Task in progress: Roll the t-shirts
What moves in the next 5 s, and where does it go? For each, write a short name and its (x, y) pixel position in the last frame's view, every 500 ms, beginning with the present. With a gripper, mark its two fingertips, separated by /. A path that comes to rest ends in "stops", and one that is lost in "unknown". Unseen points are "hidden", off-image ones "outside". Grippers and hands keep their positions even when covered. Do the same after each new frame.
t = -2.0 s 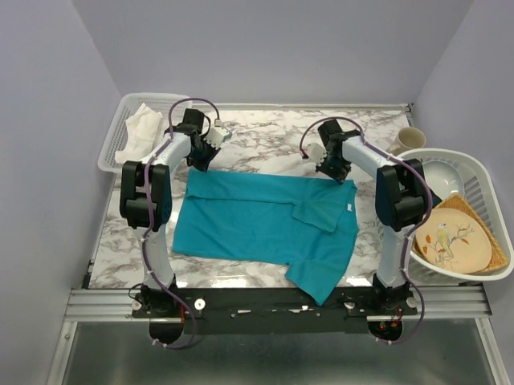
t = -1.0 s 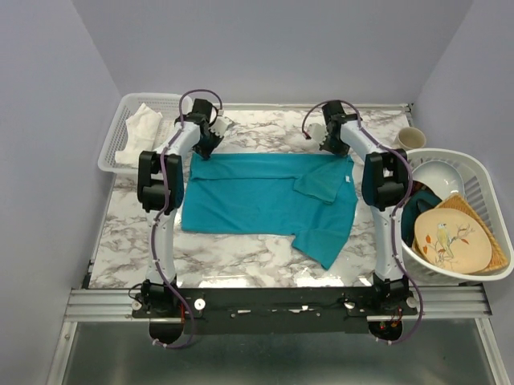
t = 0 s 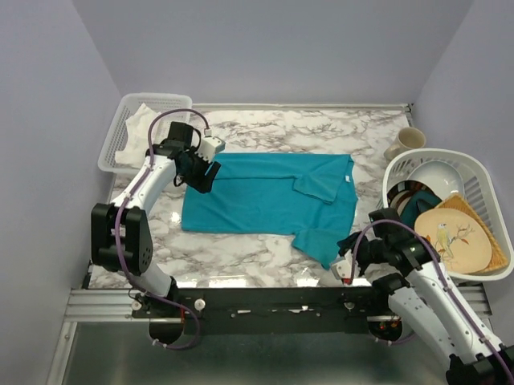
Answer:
teal t-shirt: (275, 200) (275, 200) (275, 200) (275, 200) (275, 200) (275, 200) (275, 200) (274, 199) (272, 198) (271, 192) (270, 186)
robot's left gripper: (197, 180)/(211, 189) (193, 197)/(207, 206) (184, 195)/(199, 203) (187, 194)/(201, 201) (189, 192)/(203, 200) (182, 210)/(190, 227) (184, 220)/(183, 238) (183, 227)/(183, 235) (182, 225)/(182, 225) (188, 199)/(188, 199) (187, 183)/(187, 183)
robot's right gripper: (341, 252)/(337, 243) (336, 273)/(328, 264) (332, 272)/(326, 264) (331, 274)/(325, 267) (324, 268)/(324, 268) (325, 260)/(325, 260) (328, 261)/(328, 261) (330, 261)/(330, 261) (337, 244)/(337, 244) (338, 190)/(338, 190) (337, 173)/(337, 173)

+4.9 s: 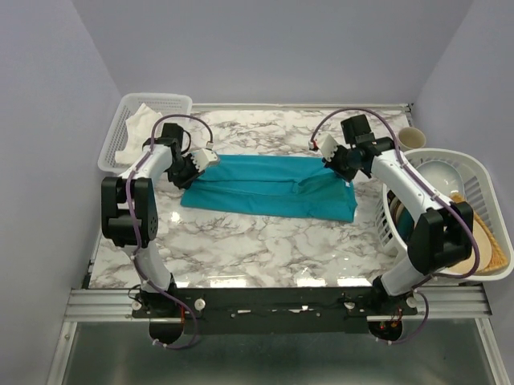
teal t-shirt: (271, 187) (270, 184) (269, 182) (269, 182) (267, 189) (264, 199) stops
robot's left gripper: (188, 187)/(188, 187) (186, 181)/(186, 181) (184, 168)/(192, 177) (201, 190)/(201, 190) (200, 192)/(200, 192) (201, 230)/(201, 230) (205, 217)/(210, 222) (200, 215)/(206, 219) stops
robot's right gripper: (338, 175)/(338, 175) (335, 163)/(335, 163) (332, 161)/(336, 155) (330, 178)/(332, 173) (321, 180)/(322, 175) (320, 179)/(322, 173) (292, 180)/(298, 172) (287, 192)/(293, 186) (287, 185)/(288, 184) (282, 183)/(285, 180) (281, 179)/(285, 174)

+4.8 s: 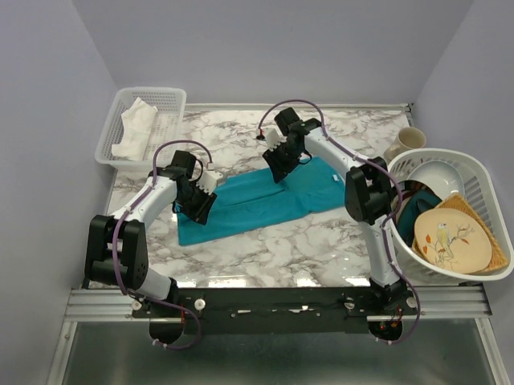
robot's left gripper: (200, 218)/(206, 223) (213, 221)/(213, 221) (226, 228)/(226, 228) (254, 230)/(255, 233) (245, 239)/(246, 241) (268, 245)/(268, 247) (291, 236)/(292, 240) (270, 197)/(274, 214) (221, 218)/(216, 237) (224, 254)/(216, 266) (241, 238)/(230, 255)
robot's right gripper: (275, 182)/(281, 177) (302, 178)/(302, 178) (303, 175)/(303, 175) (294, 152)/(295, 150) (307, 162)/(307, 162) (300, 153)/(300, 153) (280, 143)/(280, 143) (298, 120)/(305, 110) (319, 227)/(320, 211) (309, 255)/(302, 243) (305, 265)/(296, 255)

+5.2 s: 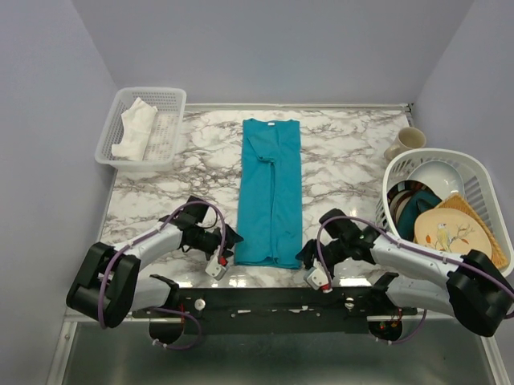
robot's left gripper: (243, 241)/(234, 254) (242, 249)/(233, 260) (243, 262)/(240, 264) (243, 264)/(242, 265) (244, 263)/(242, 264) (244, 263)/(243, 264) (245, 261)/(245, 261) (253, 247)/(253, 247) (257, 259)/(257, 259) (259, 253)/(259, 253) (258, 243)/(258, 243)
robot's right gripper: (305, 268)/(295, 258) (300, 272)/(291, 263) (295, 270)/(289, 265) (295, 267)/(288, 259) (300, 266)/(292, 258) (303, 268)/(295, 260) (299, 262)/(299, 262) (306, 264)/(306, 264) (306, 264)/(306, 264) (309, 257)/(309, 257) (307, 247)/(307, 247)

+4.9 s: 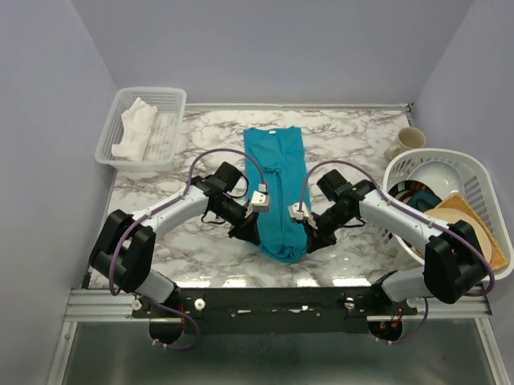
robot's left gripper: (260, 243)/(260, 243) (256, 242)/(256, 242) (251, 239)/(252, 239) (251, 227)/(254, 228) (246, 217)/(253, 221) (256, 216)/(257, 219) (268, 232)/(268, 232) (259, 232)/(259, 232) (257, 217)/(259, 219) (246, 215)/(251, 232) (252, 248)/(248, 267)
robot's right gripper: (307, 250)/(307, 250) (307, 242)/(307, 242) (307, 241)/(307, 241) (304, 233)/(304, 233) (301, 230)/(302, 226) (308, 213)/(308, 206) (298, 233)/(298, 231) (297, 232)/(297, 231) (298, 224)/(298, 222) (310, 242)/(308, 221) (304, 253)/(298, 234)

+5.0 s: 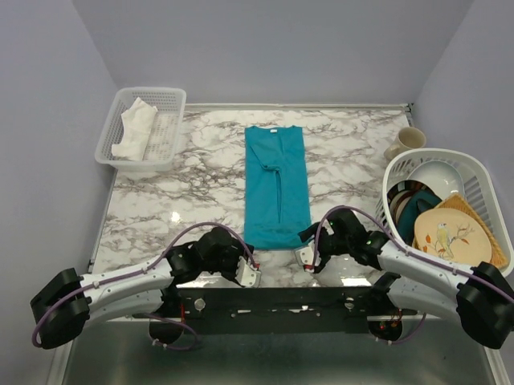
robot's left gripper: (252, 248)/(248, 267) (256, 247)/(253, 257) (258, 249)/(257, 251) (254, 250)/(254, 250) (254, 243)/(254, 243) (258, 244)/(258, 244) (264, 237)/(264, 237) (260, 233)/(260, 233) (256, 236)/(256, 236) stops
robot's right gripper: (304, 253)/(298, 234) (303, 249)/(298, 237) (300, 246)/(298, 239) (305, 251)/(303, 238) (303, 252)/(302, 235) (296, 259)/(296, 232) (289, 260)/(290, 232) (286, 258)/(287, 231) (286, 249)/(287, 230) (283, 256)/(283, 233) (283, 248)/(283, 246)

